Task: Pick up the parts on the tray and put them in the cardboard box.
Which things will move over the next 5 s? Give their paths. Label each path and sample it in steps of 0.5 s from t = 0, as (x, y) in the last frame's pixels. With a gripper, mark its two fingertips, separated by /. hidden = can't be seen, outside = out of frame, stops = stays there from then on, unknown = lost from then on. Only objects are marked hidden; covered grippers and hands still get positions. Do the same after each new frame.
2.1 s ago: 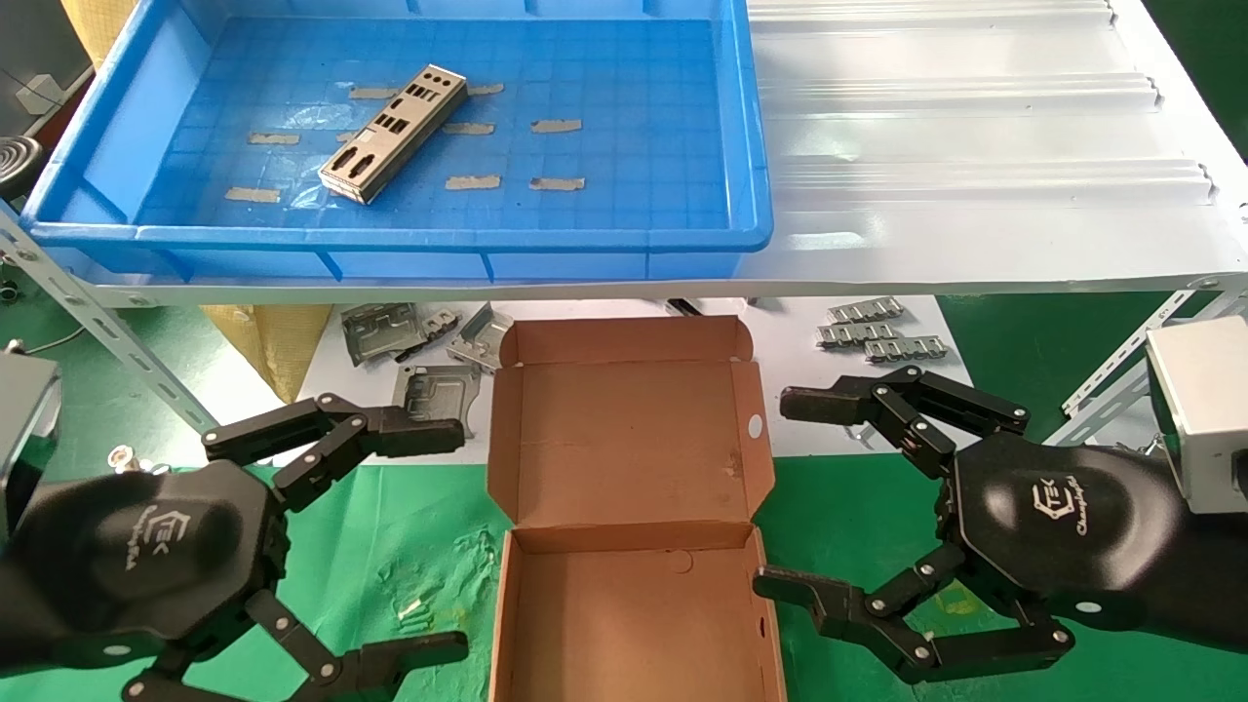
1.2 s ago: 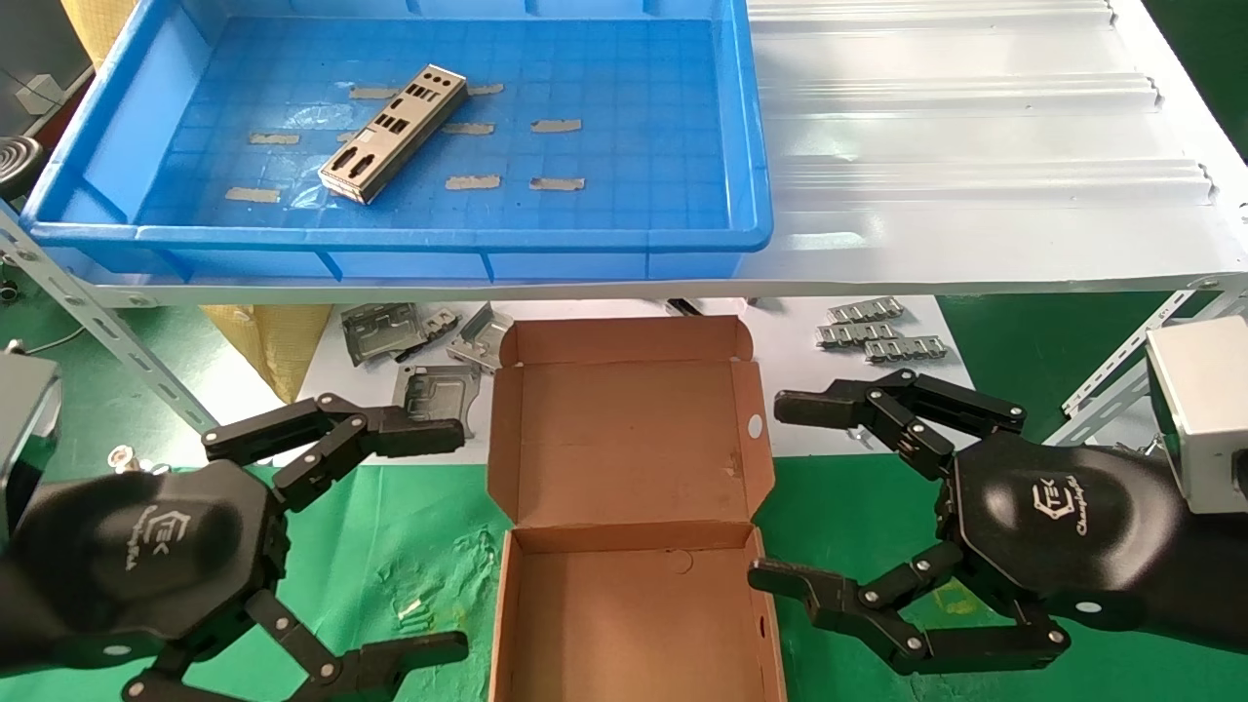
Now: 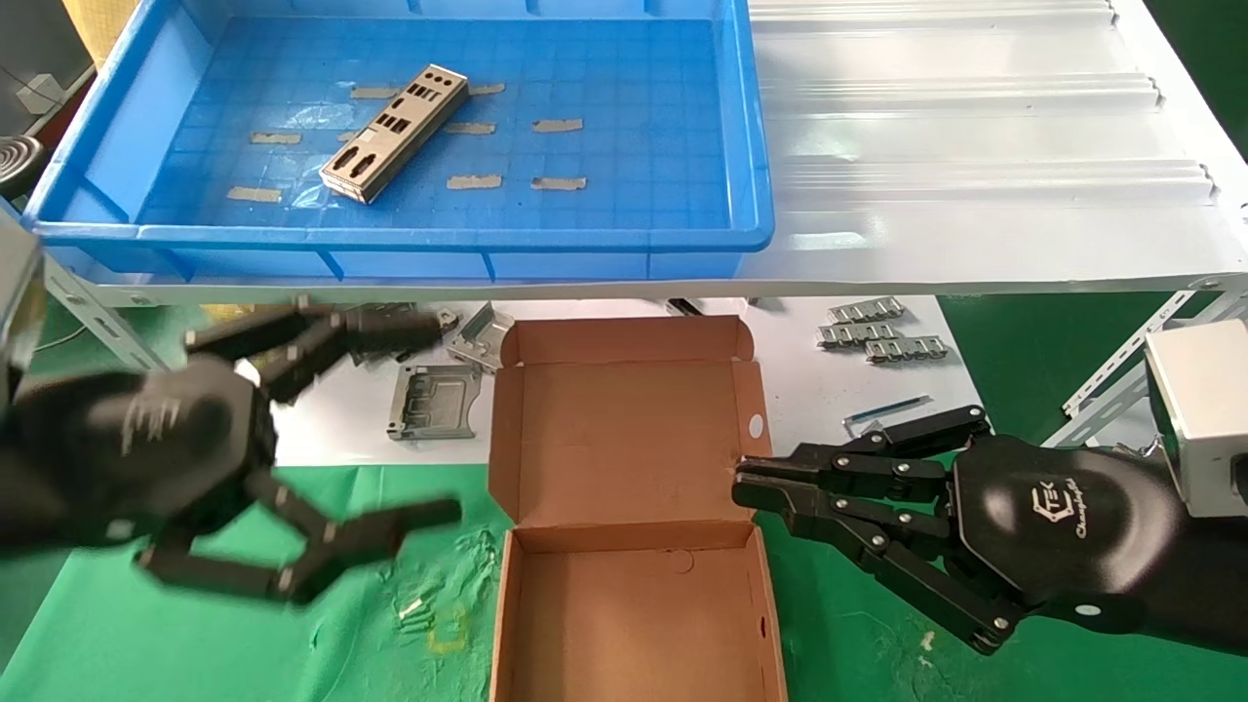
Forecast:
metal I/O shield plate: (392, 129) (392, 129) (392, 129) (392, 129) (392, 129) (391, 129) (390, 129) (417, 103) (450, 71) (527, 244) (616, 486)
robot's left gripper: (464, 457)/(443, 324) (493, 164)/(442, 93) (463, 123)/(406, 67) (458, 124)/(400, 68) (454, 113)/(393, 67) (453, 107)/(403, 71) (444, 99)/(416, 80) (443, 40)/(420, 23) (491, 7)/outside (571, 194)/(562, 157) (655, 484)/(652, 444)
robot's right gripper: (735, 491)/(738, 461) (735, 480)/(736, 471) (735, 480)/(736, 472) (735, 480)/(736, 472) (735, 485)/(737, 467) (737, 516)/(746, 441) (752, 558)/(766, 412) (764, 578)/(778, 401) stops

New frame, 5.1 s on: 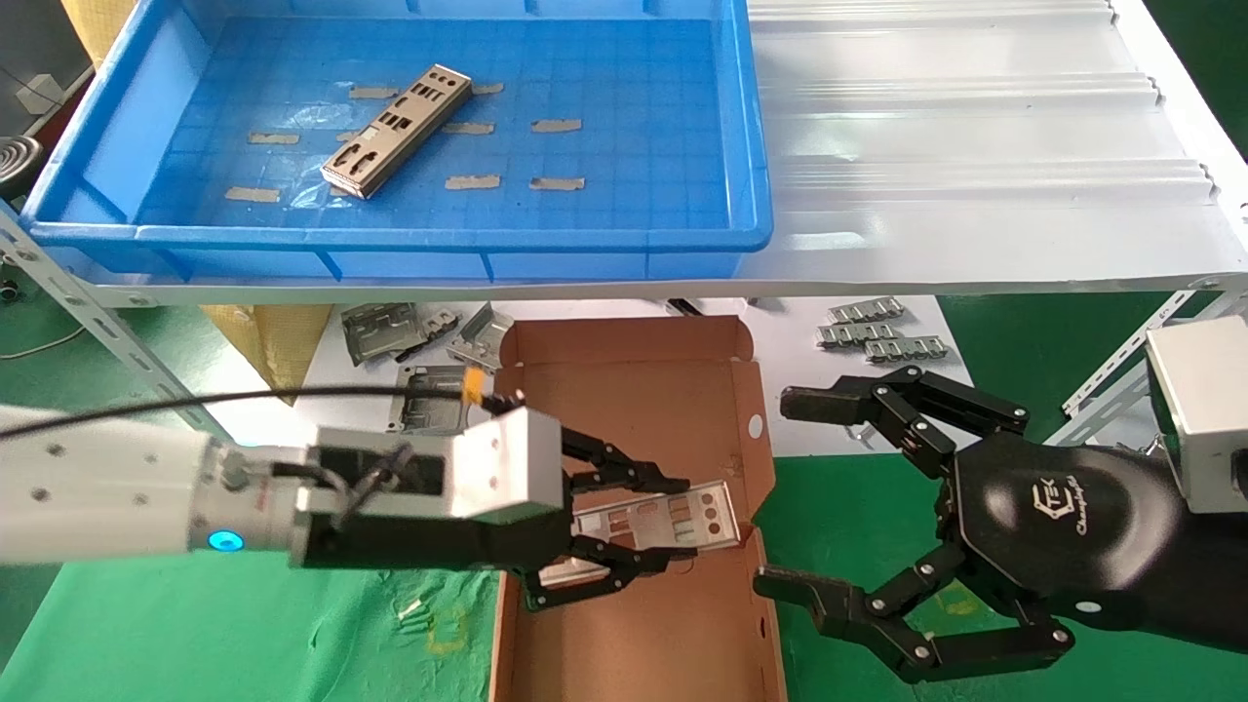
metal I/O shield plate: (634, 534) (635, 554) (635, 574) (639, 582) stops
robot's left gripper: (670, 522)/(667, 482) (690, 630)/(692, 594) (683, 609)/(685, 576) (688, 599)/(688, 559) (702, 596)/(694, 520) (684, 585)/(672, 480) (658, 571)/(642, 462) (603, 551)/(585, 436) (543, 554)/(527, 426) (480, 592)/(473, 440) (445, 637)/(446, 462)

